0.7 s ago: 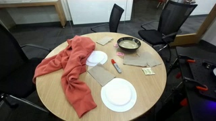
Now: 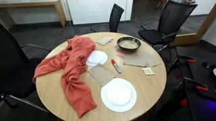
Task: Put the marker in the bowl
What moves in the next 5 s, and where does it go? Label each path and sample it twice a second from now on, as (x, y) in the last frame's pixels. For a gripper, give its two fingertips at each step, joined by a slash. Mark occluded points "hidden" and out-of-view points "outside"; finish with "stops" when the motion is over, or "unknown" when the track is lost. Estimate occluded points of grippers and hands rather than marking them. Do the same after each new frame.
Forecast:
gripper: outside outside (158, 10)/(150, 14) (141, 27)/(132, 32) (131, 40)/(121, 45) (127, 48)/(117, 54) (126, 49)/(116, 55) (124, 51)/(114, 56) (122, 56)/(112, 61) (120, 59)/(109, 64) (117, 61)/(109, 65)

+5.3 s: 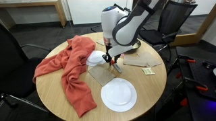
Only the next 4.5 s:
gray marker with red cap: (116, 66) (116, 66) (114, 57) (116, 43) (121, 34) (124, 34) (125, 39) (126, 45) stops
gripper: (116, 62)/(111, 65) (114, 63)/(112, 64) (113, 54)/(110, 55) (116, 40)/(113, 40) (122, 31)/(119, 31) (125, 31)/(122, 31) (127, 34)/(124, 34) (127, 36)/(123, 37) (129, 35)/(119, 35) (131, 33)/(120, 34)

